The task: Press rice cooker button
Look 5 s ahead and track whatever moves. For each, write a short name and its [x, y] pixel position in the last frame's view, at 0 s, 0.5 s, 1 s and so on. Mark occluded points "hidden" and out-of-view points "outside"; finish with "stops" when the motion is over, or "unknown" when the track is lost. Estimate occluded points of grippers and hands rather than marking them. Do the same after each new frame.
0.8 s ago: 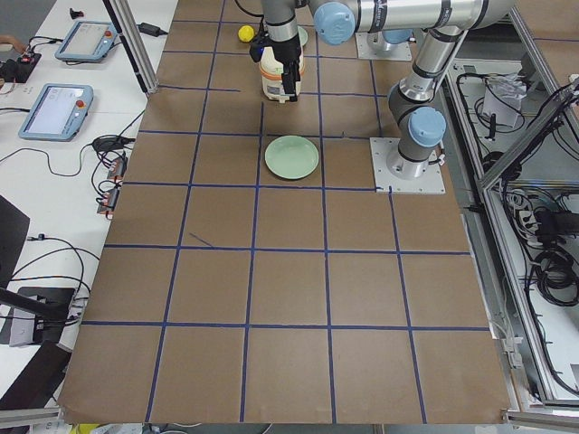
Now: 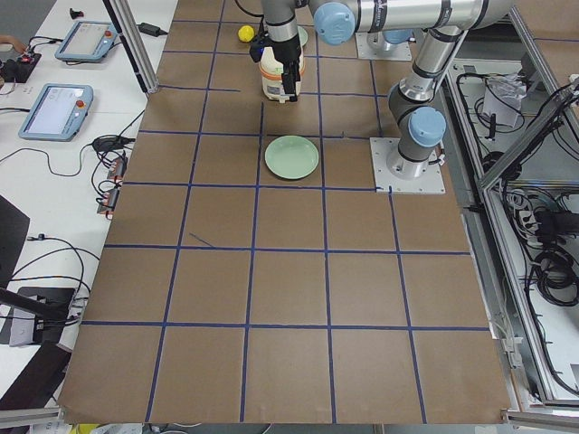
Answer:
white rice cooker lid: [281, 59] [281, 59] [281, 59] [281, 59] [281, 59] [281, 59] [281, 59] [281, 59] [283, 56] [290, 44] [293, 39]

